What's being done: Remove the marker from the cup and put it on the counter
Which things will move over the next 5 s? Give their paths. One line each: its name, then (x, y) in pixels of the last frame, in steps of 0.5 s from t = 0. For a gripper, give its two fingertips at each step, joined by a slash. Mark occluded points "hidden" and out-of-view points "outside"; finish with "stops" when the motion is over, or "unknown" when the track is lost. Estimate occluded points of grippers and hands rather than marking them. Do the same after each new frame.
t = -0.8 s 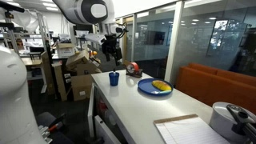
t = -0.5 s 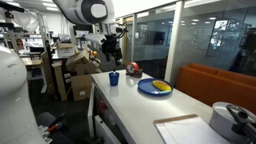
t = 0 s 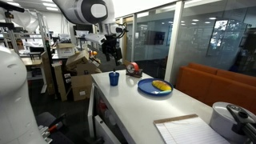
black robot gripper: (108, 61)/(118, 65) (107, 59)/(117, 63) (104, 57)/(116, 60) (100, 58)/(112, 60) (104, 60)/(115, 62) (107, 63)/(119, 64) (111, 66)/(122, 66) (110, 69)/(121, 69) (110, 69)/(120, 68) (111, 70)/(117, 70) (114, 68)/(116, 68)

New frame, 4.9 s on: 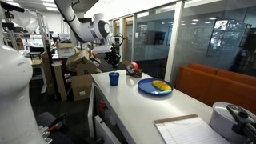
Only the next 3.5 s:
white marker with black cap: (115, 74) (118, 68) (122, 64) (126, 66) (129, 75) (130, 82) (128, 88) (126, 90)
black robot gripper: (114, 68)/(116, 68) (117, 62)/(119, 62) (121, 57)/(123, 57) (125, 59)/(128, 59) (129, 68)/(132, 68) (131, 76)/(133, 76) (130, 82)/(133, 82) (129, 84)/(132, 84)

